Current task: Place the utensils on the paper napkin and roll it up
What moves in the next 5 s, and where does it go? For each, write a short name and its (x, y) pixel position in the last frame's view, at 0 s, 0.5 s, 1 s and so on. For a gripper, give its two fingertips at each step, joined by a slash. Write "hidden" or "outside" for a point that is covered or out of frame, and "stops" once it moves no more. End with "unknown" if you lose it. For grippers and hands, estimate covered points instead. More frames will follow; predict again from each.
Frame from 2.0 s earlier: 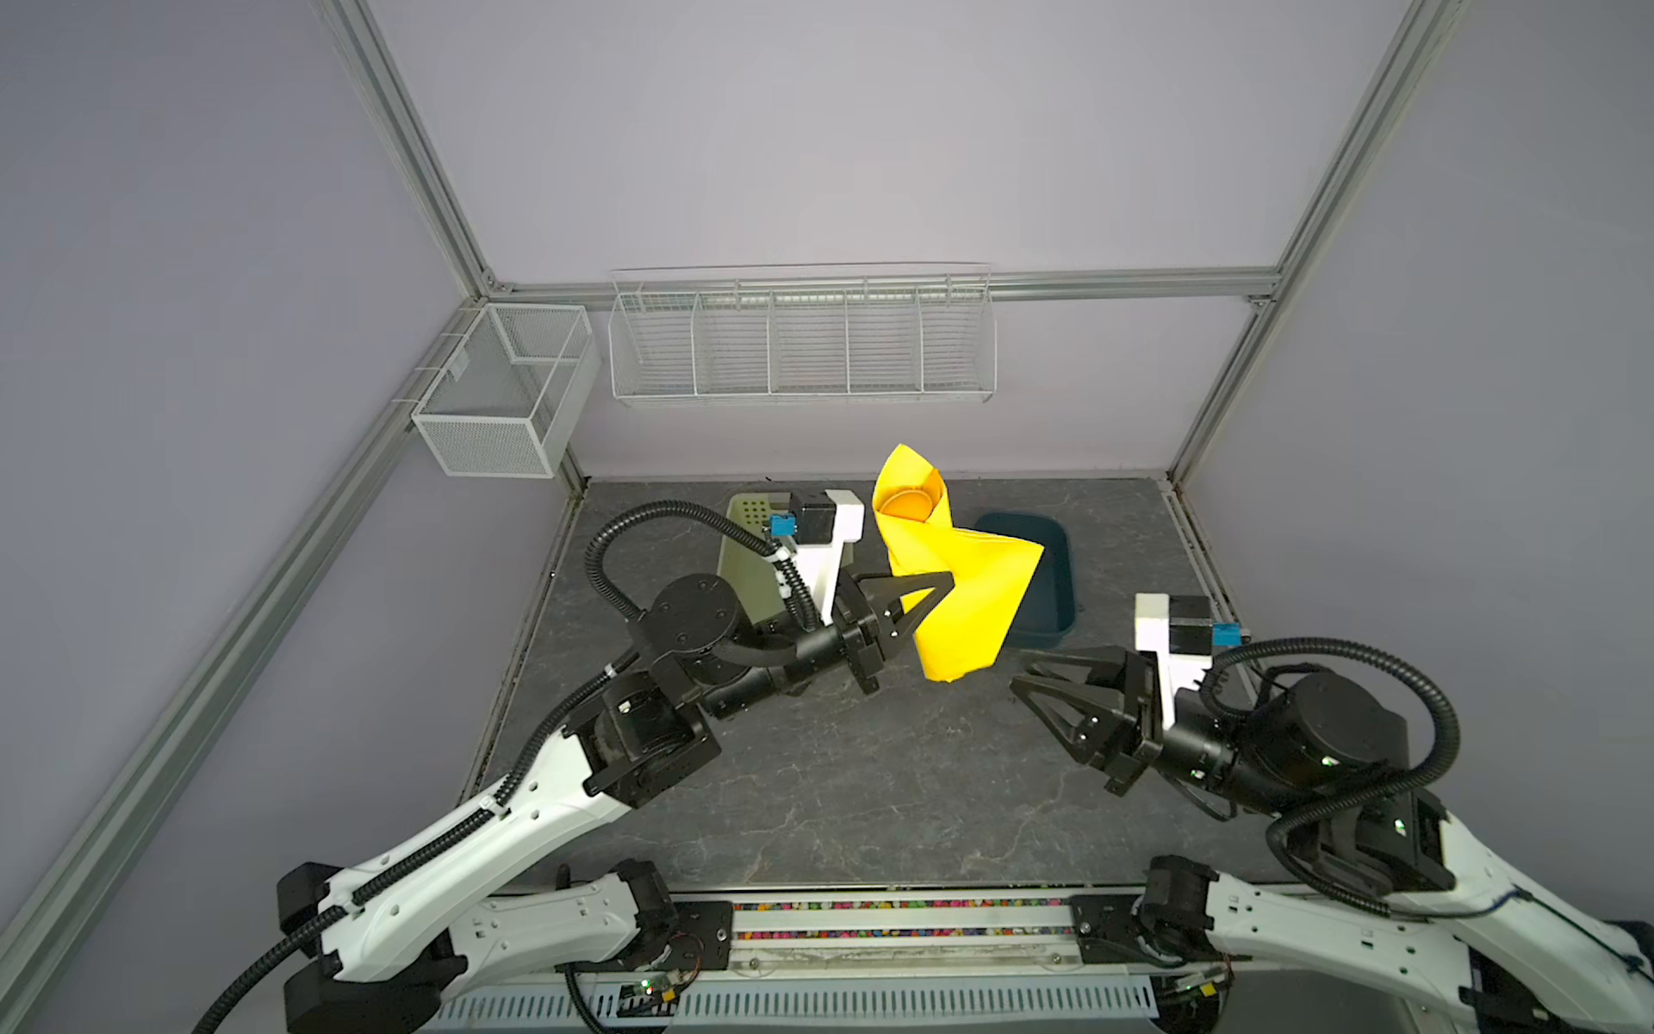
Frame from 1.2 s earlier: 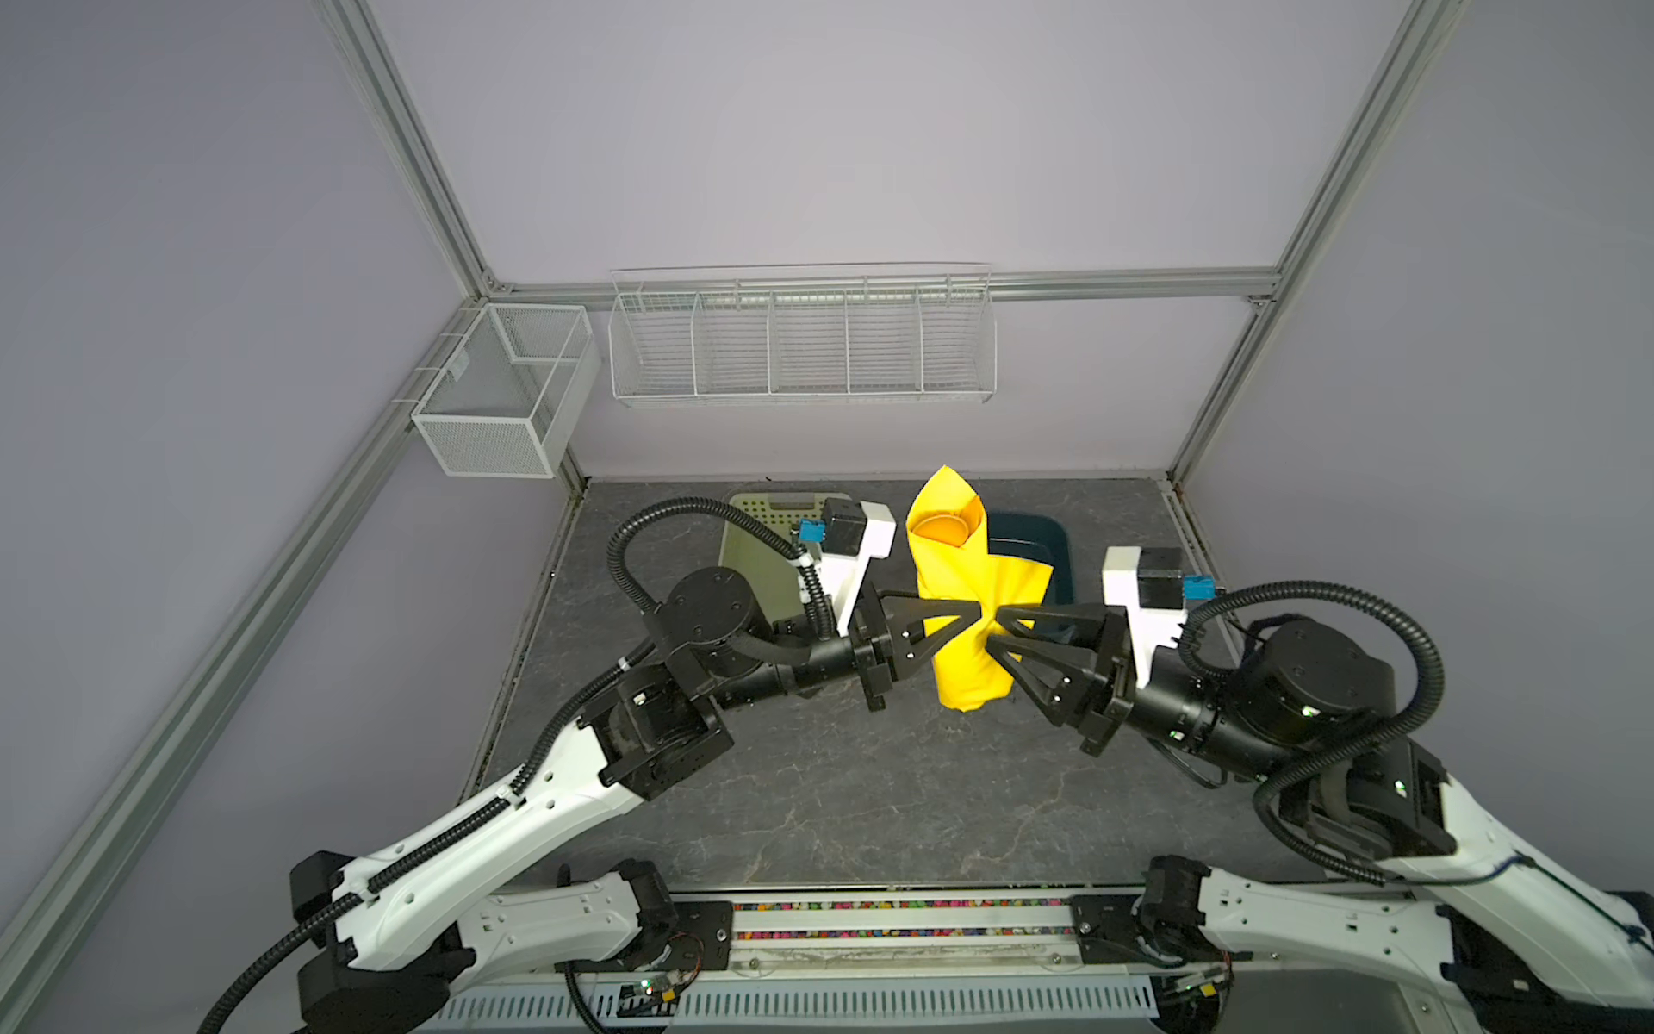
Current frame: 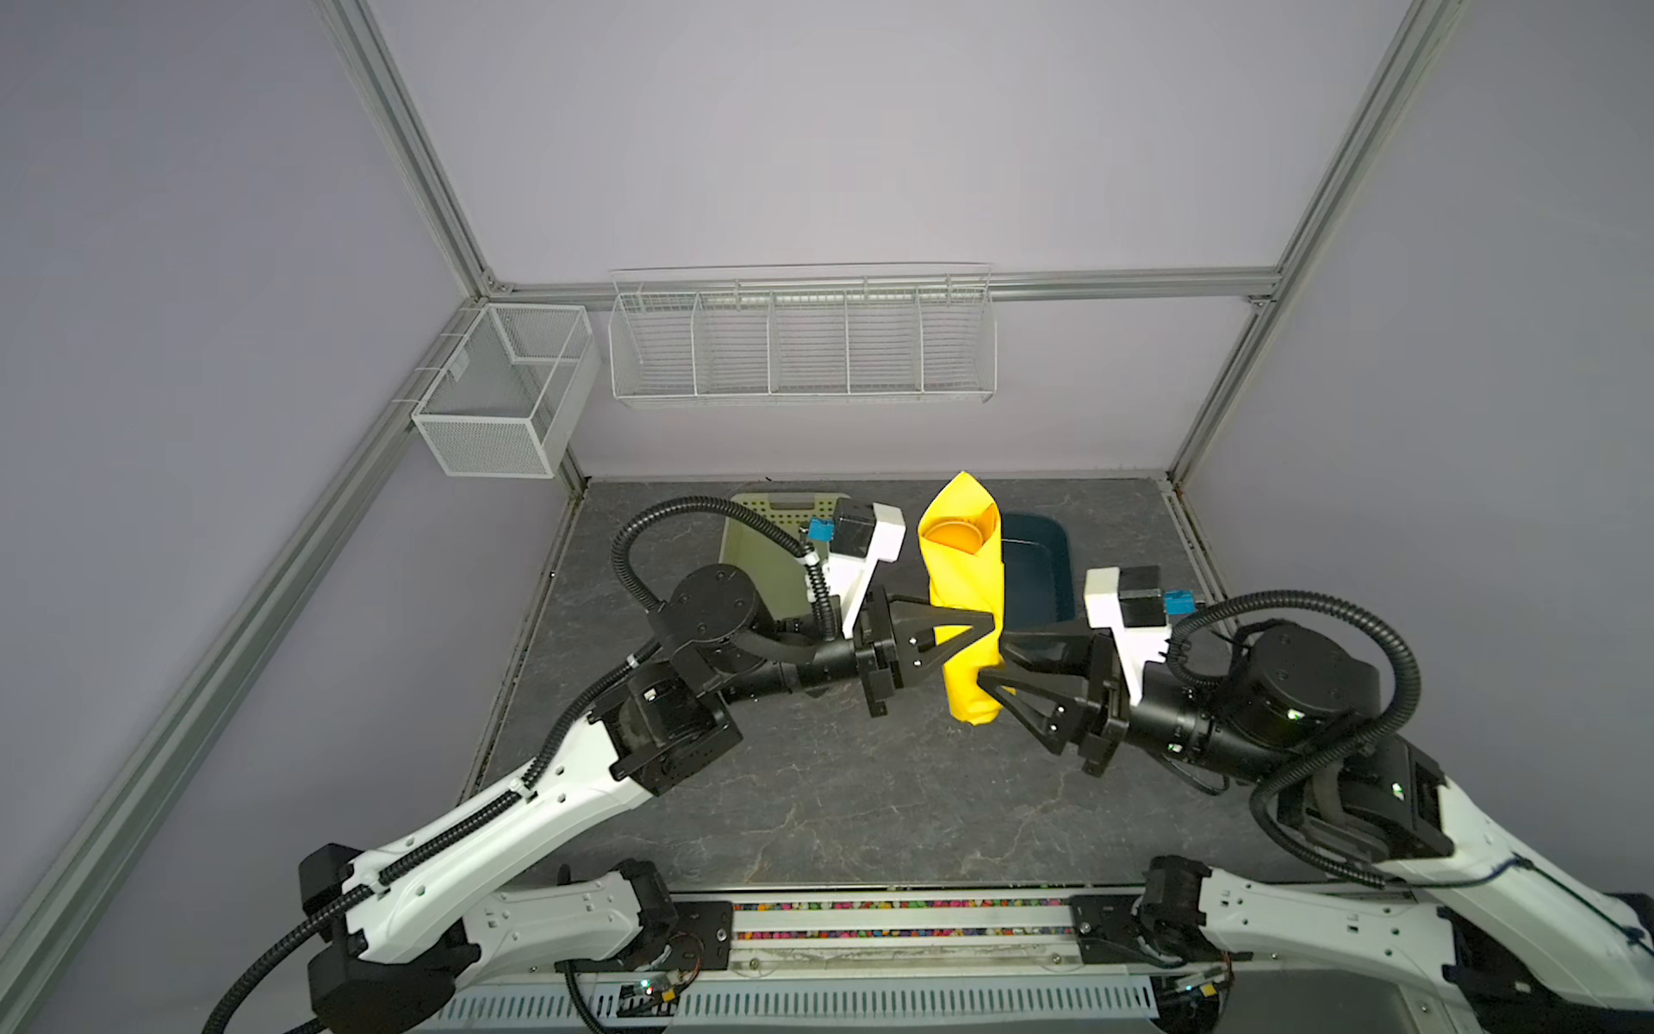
orange plastic spoon: (967, 615) (964, 613) (954, 603) (950, 597) (940, 589) (934, 587) (944, 596) (954, 600) (963, 604) (965, 606) (957, 594)
left gripper: (995, 620)/(985, 615) (992, 618)/(982, 613) (985, 609)/(974, 604) (981, 603)/(970, 599) (970, 593)/(959, 591) (963, 590)/(953, 587) (974, 600)/(964, 596) (984, 606)/(973, 601) (991, 611)/(981, 606) (994, 613)/(984, 608) (986, 600)/(975, 597)
right gripper: (977, 677)/(998, 641) (972, 685)/(992, 649) (985, 690)/(1002, 670) (998, 687)/(1008, 676) (989, 694)/(998, 673) (973, 693)/(979, 662) (972, 681)/(984, 650) (968, 683)/(985, 653) (965, 686)/(985, 661) (970, 690)/(989, 669) (995, 686)/(1004, 649)

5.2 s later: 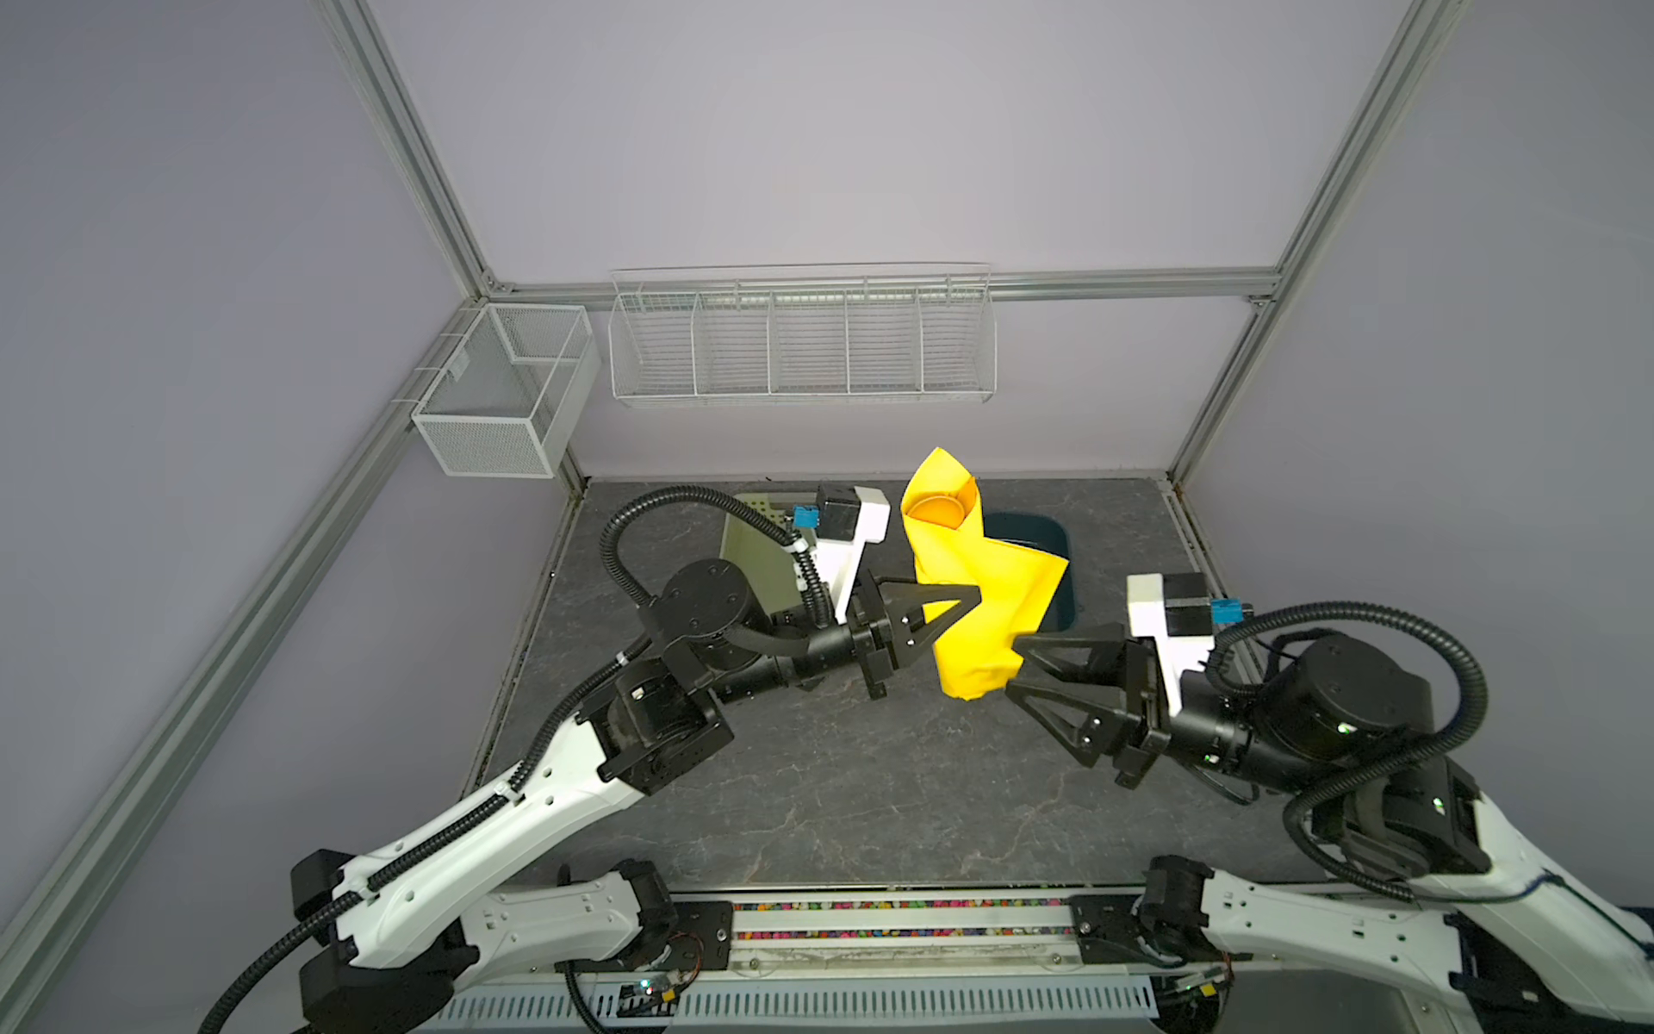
yellow paper napkin: (972, 579) (972, 588) (973, 595) (981, 596) (1003, 596) (1011, 600) (1020, 599) (1038, 595) stops
orange plastic spoon: (954, 589) (964, 601) (973, 612) (981, 615) (1002, 617) (1009, 623) (1017, 622) (1033, 618) (1029, 618) stops
left gripper: (982, 595)/(972, 592) (994, 607)/(983, 603) (1004, 619)/(993, 614) (994, 617)/(979, 600) (995, 635)/(974, 591) (1025, 674)/(997, 606) (1031, 689)/(1005, 621) (1033, 677)/(1014, 624) (1048, 692)/(1023, 633) (1051, 679)/(1029, 635) (1039, 635)/(1027, 628)
right gripper: (1005, 685)/(1010, 641) (982, 692)/(996, 653) (963, 695)/(983, 665) (969, 682)/(984, 671) (985, 679)/(998, 671) (984, 685)/(999, 674) (993, 682)/(1006, 672) stops

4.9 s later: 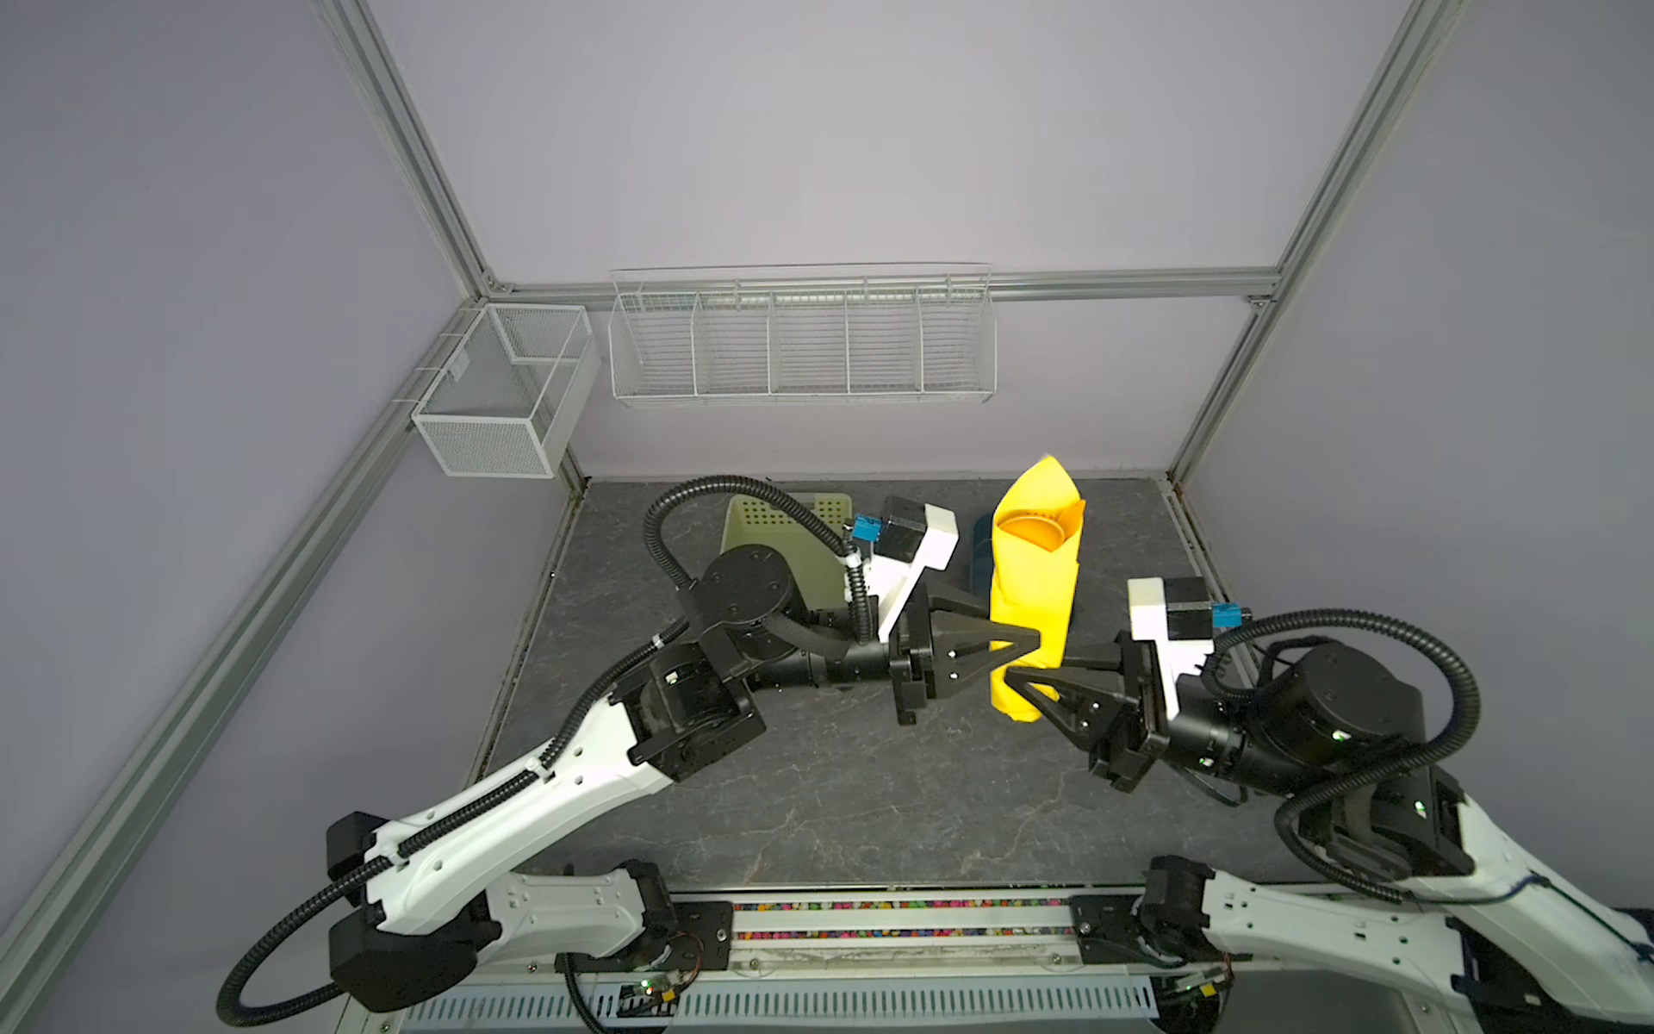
yellow paper napkin: (1034, 589) (1021, 569) (1008, 561) (1006, 564) (1016, 576) (1028, 582) (1036, 587) (1028, 578) (970, 531) (886, 515) (814, 525)
orange plastic spoon: (1026, 610) (1018, 589) (1007, 582) (1006, 585) (1013, 597) (1022, 603) (1030, 607) (1024, 597) (969, 545) hidden hidden
left gripper: (1042, 638)/(1029, 631) (1031, 623)/(1021, 618) (1022, 612)/(1012, 607) (1022, 616)/(1012, 611) (1029, 628)/(1018, 623) (1032, 634)/(1021, 627) (1031, 636)/(1021, 630) (1023, 623)/(1013, 618) (969, 570)/(961, 566) (887, 541)/(880, 537) (817, 536)/(812, 531)
right gripper: (1005, 672)/(1016, 664) (992, 706)/(1018, 672) (992, 709)/(1022, 674) (994, 704)/(1021, 669) (998, 690)/(1018, 659) (1000, 675)/(1018, 658) (1005, 664)/(1019, 657) (1010, 670)/(1028, 651) (1028, 674)/(1043, 645) (1023, 685)/(1019, 650) (1009, 700)/(982, 658)

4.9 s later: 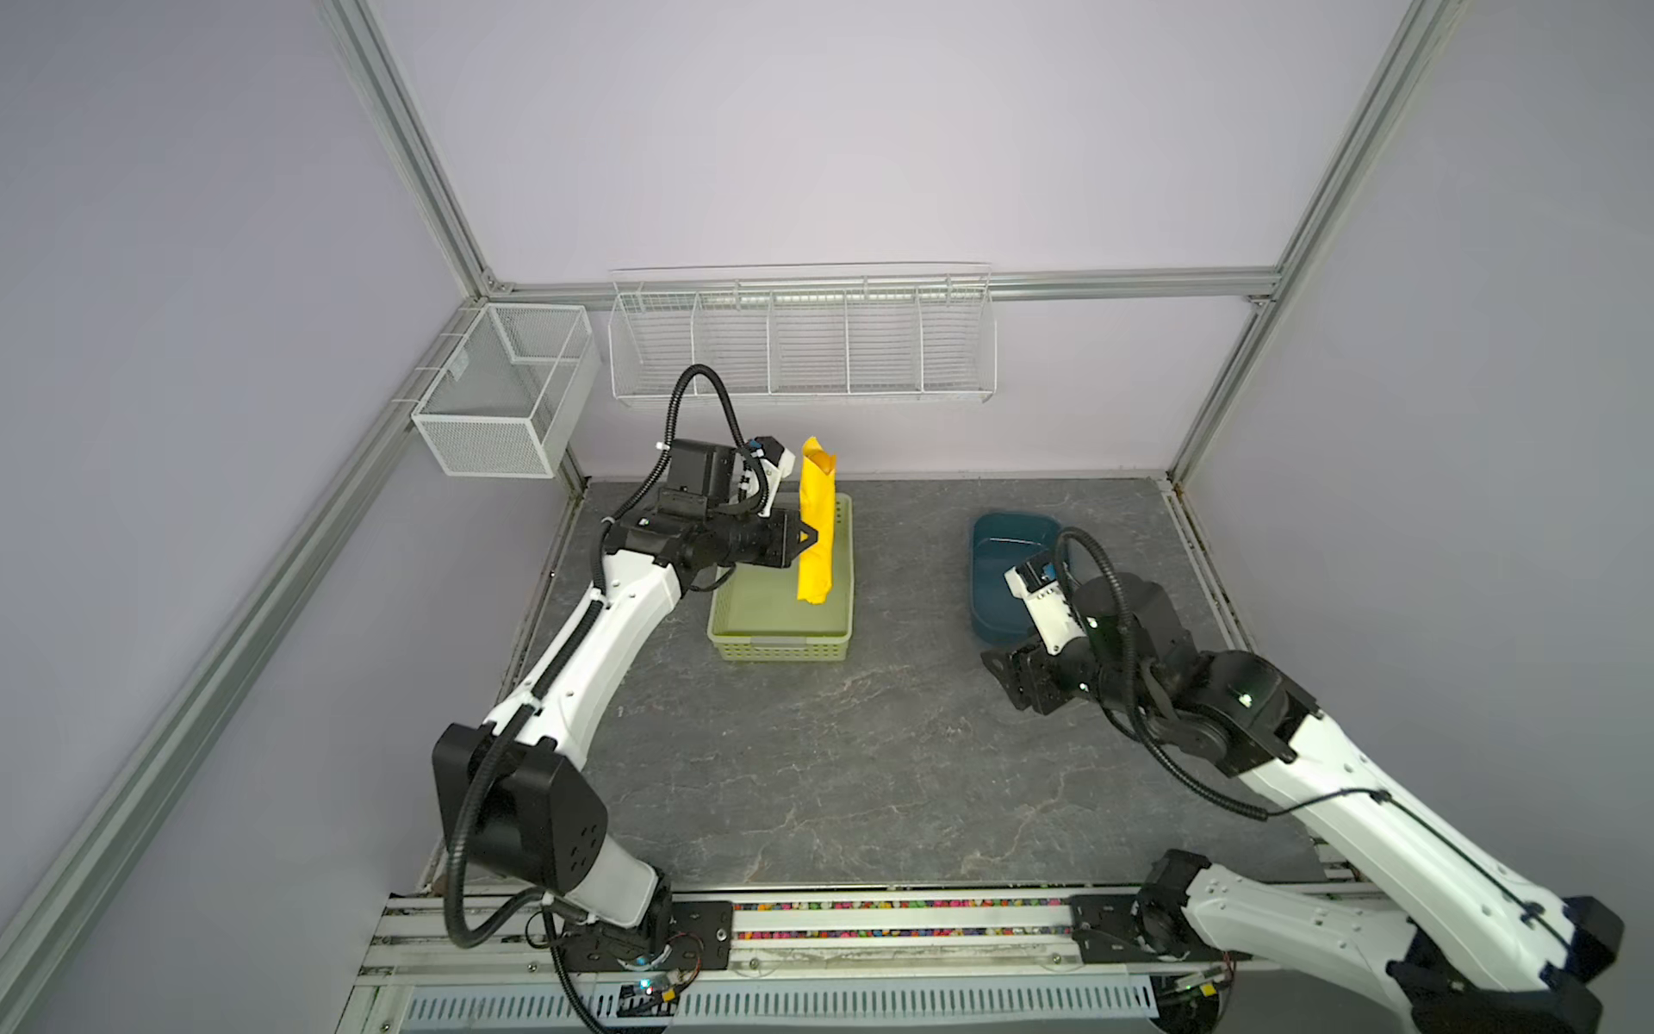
yellow paper napkin: (817, 522) (807, 539) (812, 563) (820, 579) stops
left gripper: (819, 535)/(814, 530) (810, 544)/(807, 538) (815, 566)/(812, 560) (823, 583)/(819, 578) (826, 585)/(820, 579) (823, 578)/(818, 569) (823, 562)/(816, 549) (810, 554)/(802, 531) (765, 591)/(760, 564) (706, 654)/(703, 631) (706, 651)/(703, 631)
right gripper: (1008, 698)/(982, 657) (1010, 707)/(982, 666) (1009, 711)/(979, 671) (1006, 712)/(975, 674) (1005, 713)/(974, 675) (1005, 713)/(974, 675) (1013, 704)/(985, 665) (1038, 673)/(1021, 633) (1070, 648)/(1066, 608) (1096, 654)/(1101, 615) (1080, 657)/(1083, 623)

